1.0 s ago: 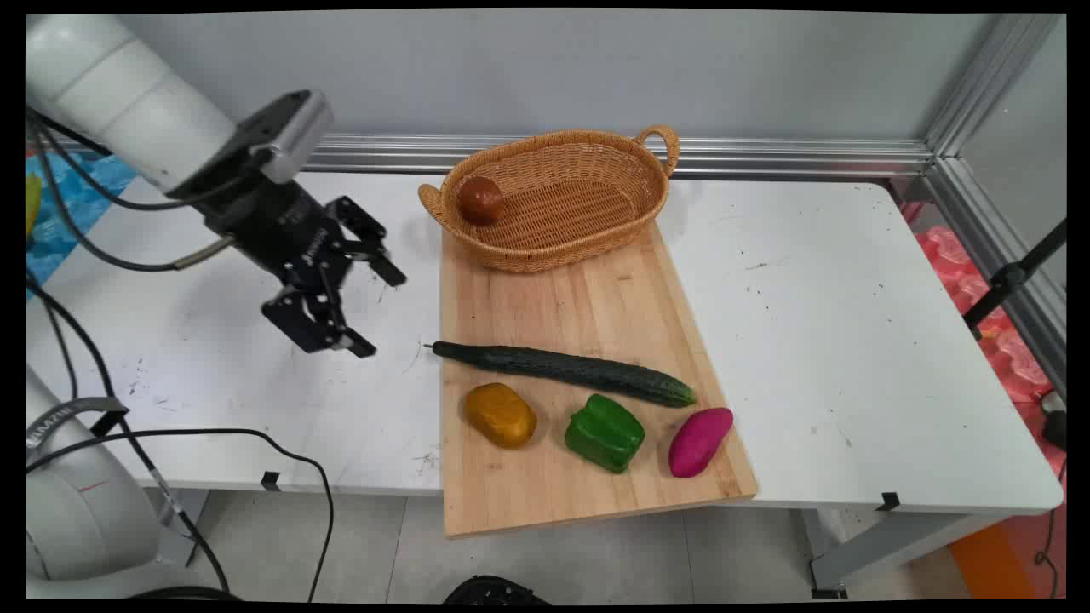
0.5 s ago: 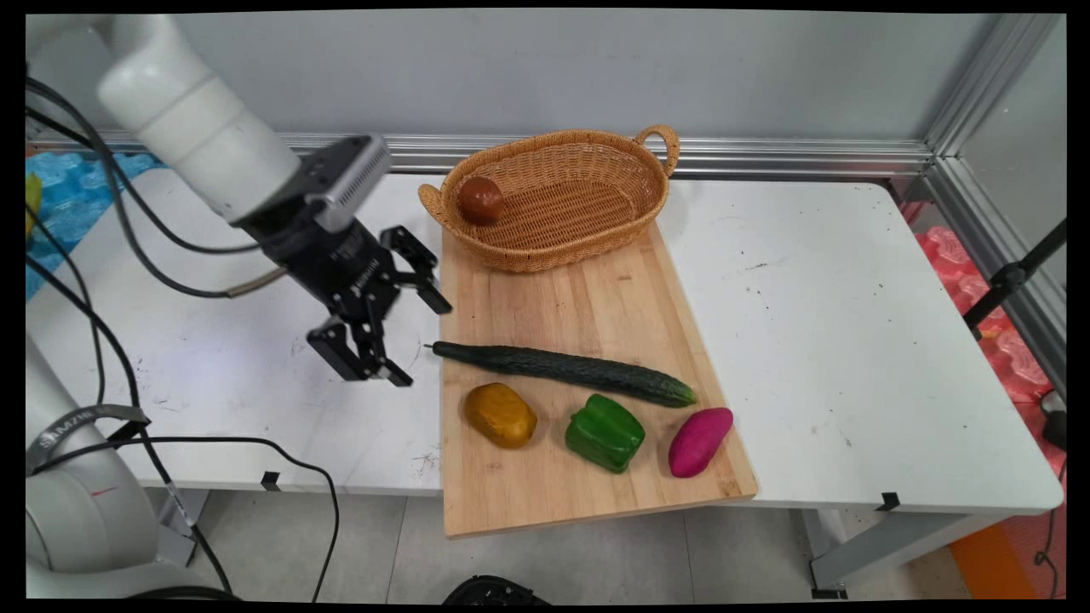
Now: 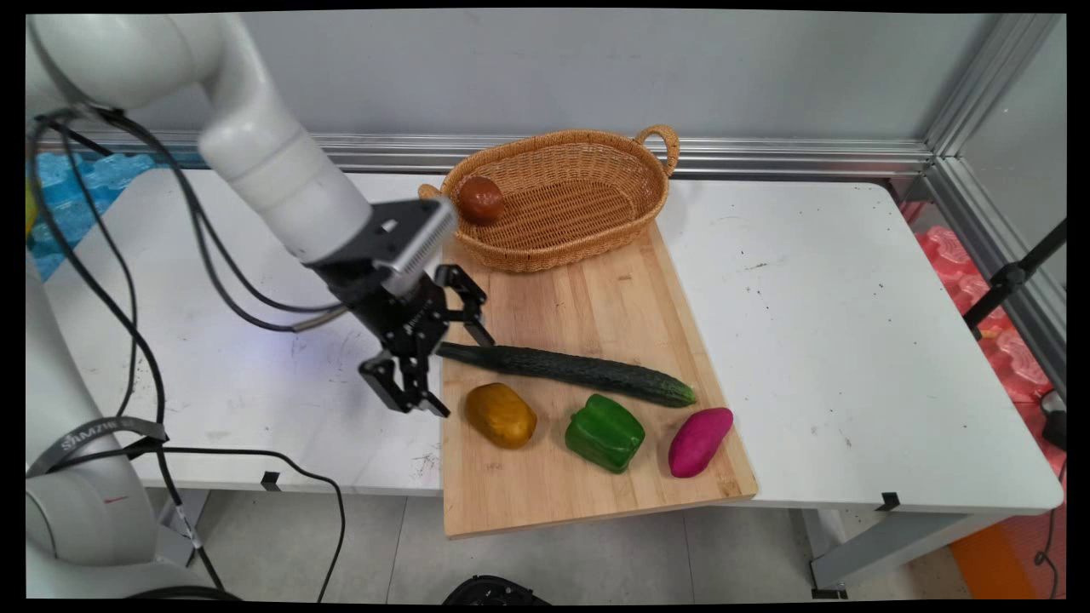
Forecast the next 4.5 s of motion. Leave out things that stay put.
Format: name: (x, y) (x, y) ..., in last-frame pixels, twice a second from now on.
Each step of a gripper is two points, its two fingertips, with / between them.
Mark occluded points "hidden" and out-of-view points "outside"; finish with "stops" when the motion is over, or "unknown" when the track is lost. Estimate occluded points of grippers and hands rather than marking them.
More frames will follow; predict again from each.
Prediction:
yellow potato: (499, 414) (499, 414) (499, 414) (498, 412) (484, 384) (489, 304) (494, 225) (521, 152) (543, 146) (564, 156)
black robot gripper: (445, 414)/(489, 344) (467, 435)/(508, 363) (479, 446)/(524, 384) (490, 442)/(521, 398) (478, 415)/(506, 372) (490, 333)/(503, 289) (505, 245)/(504, 205) (537, 167)/(528, 136) (559, 159)/(549, 131) (578, 168)/(569, 142)

